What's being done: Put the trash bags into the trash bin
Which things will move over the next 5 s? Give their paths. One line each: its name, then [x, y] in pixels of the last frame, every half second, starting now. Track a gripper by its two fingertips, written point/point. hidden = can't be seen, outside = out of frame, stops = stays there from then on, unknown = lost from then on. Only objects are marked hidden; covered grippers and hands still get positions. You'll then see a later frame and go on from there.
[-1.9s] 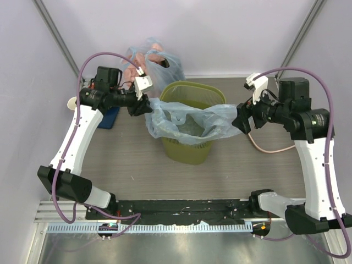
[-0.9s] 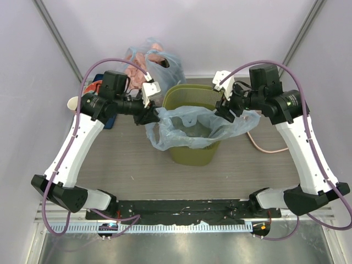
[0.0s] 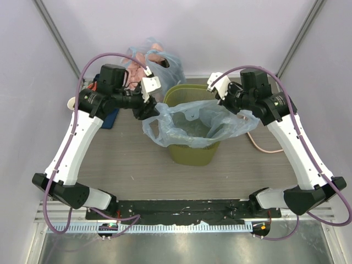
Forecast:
empty light blue trash bag: [196, 124] [197, 122] [197, 120] [197, 116] [198, 114] stops
robot's left gripper: [157, 104]/[160, 113] [159, 103]/[162, 113] [162, 105]/[162, 106] [163, 97]/[164, 99] [165, 92]/[165, 93] [166, 86]/[166, 86] [166, 89]/[166, 89] [158, 93]/[162, 96] [140, 95]/[150, 97] [144, 106]/[153, 105] [149, 113]/[157, 110]
robot's right gripper: [221, 102]/[221, 102] [223, 96]/[223, 96] [224, 95]/[224, 95] [227, 90]/[229, 89] [229, 91]/[234, 86] [231, 86]/[232, 85] [227, 89]/[229, 88] [228, 91]/[237, 86] [236, 89]/[251, 85] [236, 102]/[249, 100] [238, 115]/[240, 115]

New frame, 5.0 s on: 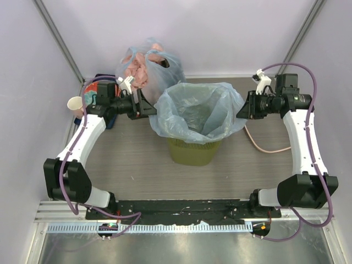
empty light blue trash bag: [197, 112] [194, 114] [186, 118] [185, 122] [184, 123] [184, 123] [185, 124] [188, 121] stops
olive green trash bin: [194, 124] [194, 124] [187, 124] stops
robot's left gripper: [151, 115]/[158, 112] [158, 128]/[158, 128] [150, 134]/[150, 134] [144, 146]/[144, 145] [133, 141]/[141, 135] [134, 73]/[144, 79] [184, 121]/[188, 132] [173, 140]/[176, 149] [176, 138]/[179, 149] [184, 121]/[186, 135] [139, 84]/[153, 95]
robot's right gripper: [237, 116]/[239, 116] [224, 129]/[224, 129] [217, 131]/[217, 131] [218, 145]/[218, 145] [218, 136]/[228, 136] [230, 104]/[241, 101] [228, 101]/[240, 97] [231, 101]/[244, 97] [232, 100]/[245, 95] [230, 95]/[241, 90] [188, 96]/[193, 90]

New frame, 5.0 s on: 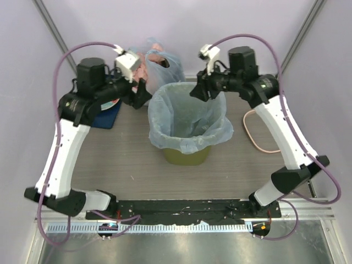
robot's left gripper: [141, 85]/[155, 97] [131, 96]/[146, 101] [131, 100]/[145, 104] [132, 101]/[146, 105] [133, 103]/[147, 106] [135, 103]/[148, 108] [141, 102]/[150, 107] [148, 105]/[153, 110] [169, 117]/[173, 126] [196, 134]/[198, 144] [190, 136]/[193, 149]
robot's right gripper: [191, 94]/[196, 88] [180, 132]/[186, 119] [190, 152]/[195, 141] [192, 160]/[197, 150] [194, 161]/[200, 152] [188, 151]/[193, 142] [189, 147]/[193, 140] [186, 134]/[188, 131] [199, 101]/[203, 99] [229, 99]/[236, 96] [242, 114]/[252, 112]

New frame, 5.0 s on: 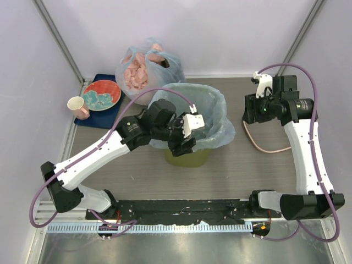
pink bin rim ring: [272, 129] [272, 129] [272, 129] [275, 127] [259, 44] [224, 58] [204, 60] [197, 63] [189, 71] [181, 89] [182, 105]
robot's left gripper: [189, 136]/[193, 151] [190, 106]/[196, 129] [162, 101]/[173, 116] [153, 105]/[165, 119] [135, 92]/[150, 102] [130, 18]/[151, 29] [155, 33]/[173, 43] [163, 37]/[169, 41] [159, 61]/[160, 61] [149, 84]/[150, 84] [151, 90]/[152, 90]
robot's right gripper: [244, 119]/[255, 116] [254, 154]/[271, 149] [250, 146]/[260, 141] [260, 142]/[260, 142] [250, 81]/[251, 80] [220, 99]/[220, 98] [206, 100]/[207, 98] [201, 101]/[201, 100] [196, 109]/[206, 84] [213, 106]/[230, 79] [221, 135]/[229, 109]

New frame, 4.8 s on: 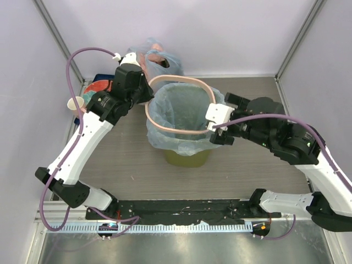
pink bin rim ring: [181, 104] [184, 106] [186, 110] [187, 110] [188, 112] stops
robot's left gripper: [151, 90]/[152, 90] [153, 93]/[153, 93] [157, 98]/[158, 98] [158, 94]/[159, 94] [161, 98]/[161, 98] [161, 97]/[162, 97] [162, 96]/[163, 96] [156, 96]/[168, 95] [145, 85]/[159, 92] [161, 103]/[166, 114] [163, 104]/[168, 116]
robot's right gripper: [215, 127]/[225, 101] [229, 134]/[242, 107] [222, 106]/[243, 86] [217, 101]/[239, 83] [217, 101]/[238, 84] [212, 109]/[231, 92] [212, 111]/[230, 95] [214, 109]/[232, 95] [209, 108]/[224, 93] [211, 109]/[222, 97] [210, 117]/[220, 104]

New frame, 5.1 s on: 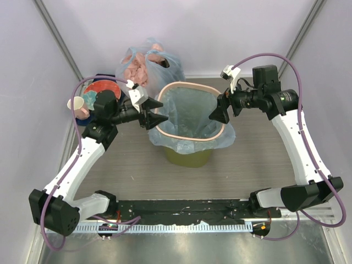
pink bin rim ring: [190, 111] [190, 111] [189, 111] [189, 111] [189, 114] [192, 116] stops
robot's left gripper: [164, 106]/[168, 118] [164, 110]/[168, 121] [168, 84]/[174, 93] [172, 84]/[176, 88] [169, 85]/[174, 91] [172, 89]/[175, 95] [166, 88]/[174, 101] [167, 87]/[172, 103] [164, 111]/[169, 124] [166, 96]/[171, 111] [169, 101]/[175, 114]
robot's right gripper: [210, 117]/[220, 103] [210, 116]/[218, 102] [208, 114]/[215, 100] [209, 126]/[212, 118] [209, 123]/[213, 112] [207, 123]/[211, 112] [207, 126]/[211, 113] [207, 127]/[213, 108] [206, 134]/[210, 115] [204, 120]/[210, 102] [208, 120]/[215, 104]

